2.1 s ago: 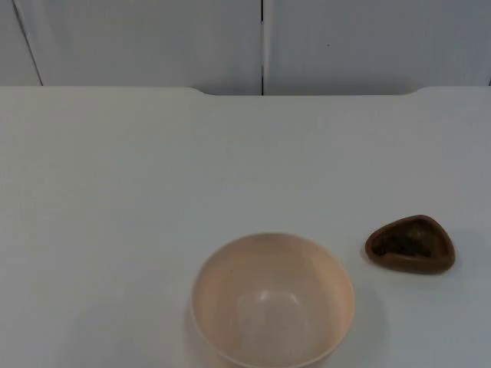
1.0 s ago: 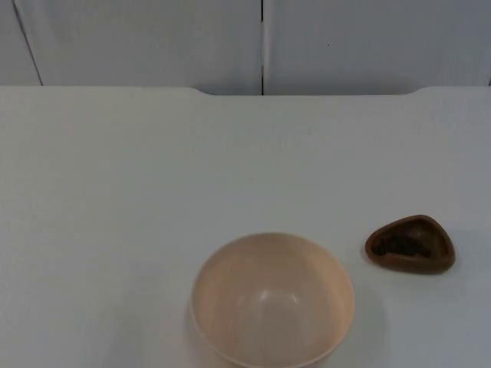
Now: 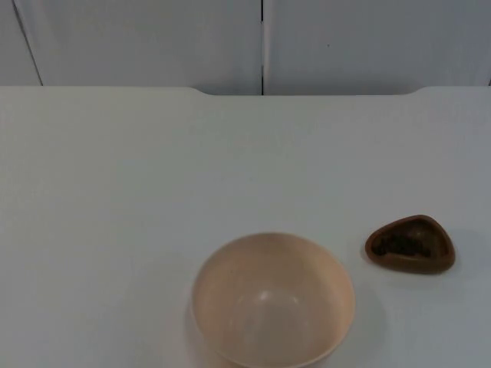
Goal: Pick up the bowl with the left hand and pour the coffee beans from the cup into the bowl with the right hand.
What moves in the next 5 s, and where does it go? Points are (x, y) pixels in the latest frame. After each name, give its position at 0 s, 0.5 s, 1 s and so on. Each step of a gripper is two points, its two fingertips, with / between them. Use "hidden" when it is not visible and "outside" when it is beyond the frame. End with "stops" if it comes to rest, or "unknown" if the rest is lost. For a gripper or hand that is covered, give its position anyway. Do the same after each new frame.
robot's left gripper: outside outside outside outside outside/(24, 124) outside/(62, 158) (60, 221)/(143, 221) (110, 209)/(195, 217) (137, 255)/(219, 266) (156, 272)/(233, 284) (164, 259)/(223, 268)

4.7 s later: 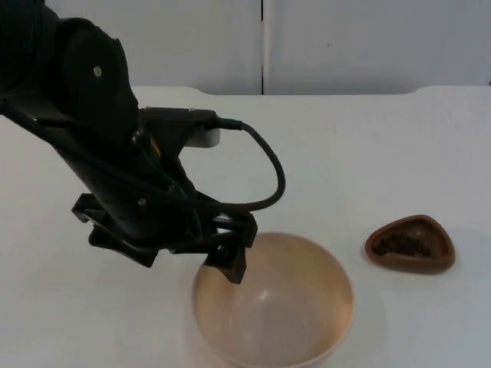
pink plastic bowl: (273, 303) (273, 303) (273, 303) (264, 301) (272, 244) (268, 186) (249, 169) (243, 202) (240, 209) (240, 209) (250, 188)
robot's left gripper: (165, 265)/(232, 277) (167, 264)/(225, 272) (171, 287)/(227, 298) (190, 289)/(209, 292) (207, 254)/(208, 255) (215, 148)/(216, 148) (184, 159)/(186, 159) (181, 186)/(182, 186) (177, 191)/(178, 192) (177, 191)/(178, 192) (188, 178)/(189, 178)

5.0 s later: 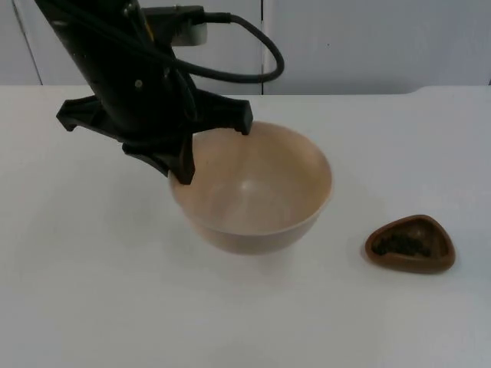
pink plastic bowl: (250, 188) (227, 167) (226, 166) (224, 169) stops
brown wooden cup: (410, 245) (410, 245) (410, 245) (410, 245) (410, 245) (410, 245) (410, 245) (410, 245) (410, 245) (409, 242) (406, 233)
coffee beans: (401, 245) (401, 245) (401, 245) (401, 245) (401, 245) (401, 245) (401, 245) (401, 245) (401, 245) (398, 242) (394, 232)
robot's left gripper: (188, 178)/(189, 178) (161, 165)/(163, 165) (161, 164)/(162, 164) (159, 166)/(160, 166) (158, 167)/(159, 167) (158, 167)/(159, 167) (159, 165)/(160, 165) stops
robot's right gripper: outside outside outside outside (463, 163)/outside (430, 192)/outside (418, 232)/outside (413, 233)/(479, 232) (416, 244)/(476, 242) (425, 240)/(458, 239) (431, 234)/(442, 234)

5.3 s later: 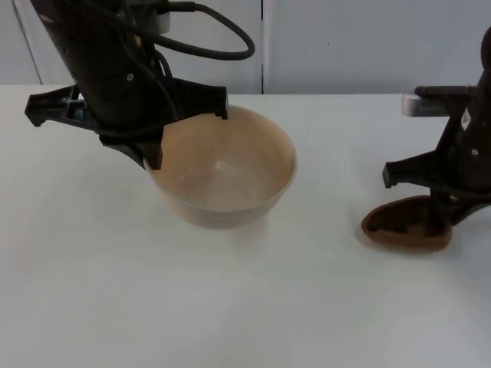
pink plastic bowl: (222, 166) (221, 166) (220, 166) (220, 165) (221, 162) (225, 153) stops
brown wooden cup: (407, 223) (432, 162) (458, 94) (433, 51) (369, 57) (341, 48) (330, 26) (321, 8) (310, 0) (306, 0) hidden
coffee beans: (394, 224) (417, 165) (441, 99) (414, 57) (349, 66) (320, 60) (308, 39) (297, 17) (282, 6) (278, 5) (260, 71)
robot's right gripper: (436, 216)/(446, 216) (469, 153)/(480, 152) outside (487, 33)/outside (393, 36)/(405, 32) (355, 33)/(366, 28) outside outside outside outside outside

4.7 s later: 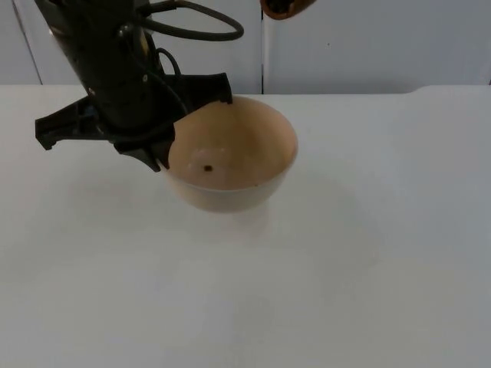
pink plastic bowl: (226, 154) (226, 154) (226, 154) (226, 154) (226, 154) (225, 156) (222, 159) (222, 160) (221, 163) (221, 165) (213, 174)
brown wooden cup: (306, 0) hidden hidden hidden hidden (287, 1) (307, 9) (309, 35) (324, 50) (338, 66) (349, 94)
coffee beans: (279, 5) (247, 114) (224, 186) (219, 184) (221, 182) (219, 183) (219, 186) (219, 187) (217, 191) (216, 195) (210, 204)
robot's left gripper: (163, 164)/(164, 164) (163, 164)/(164, 163) (163, 163)/(164, 163) (163, 164)/(164, 164) (163, 164)/(164, 164) (161, 166)/(162, 166) (159, 168)/(160, 167) (159, 168)/(160, 168) (158, 168)/(159, 168) (156, 159)/(157, 159) (146, 186)/(147, 186)
robot's right gripper: outside outside outside outside outside outside outside (333, 13)/(343, 8) (353, 22)/(363, 20) (366, 24)/(376, 21) (393, 90)/(403, 88)

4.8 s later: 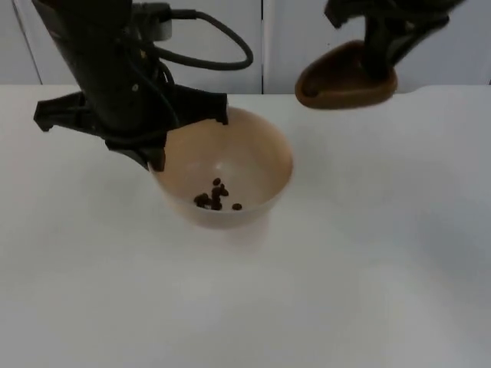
pink plastic bowl: (220, 167) (203, 185) (186, 203) (169, 221) stops
brown wooden cup: (347, 75) (353, 122) (359, 170) (364, 217) (363, 223) (361, 220) stops
coffee beans: (215, 197) (202, 214) (189, 230) (176, 247) stops
robot's left gripper: (158, 165)/(159, 164) (114, 202)/(115, 201) (113, 228)/(114, 228) (115, 232)/(116, 232) (115, 232)/(116, 232) (101, 240)/(126, 236) (87, 239)/(140, 230) (71, 122)/(128, 109) outside outside outside
robot's right gripper: (372, 63)/(382, 61) (397, 125)/(407, 124) (395, 166)/(404, 164) (388, 208)/(397, 206) (386, 215)/(395, 214) (385, 214)/(394, 213) (375, 214)/(402, 211) (385, 107)/(436, 102) outside outside outside

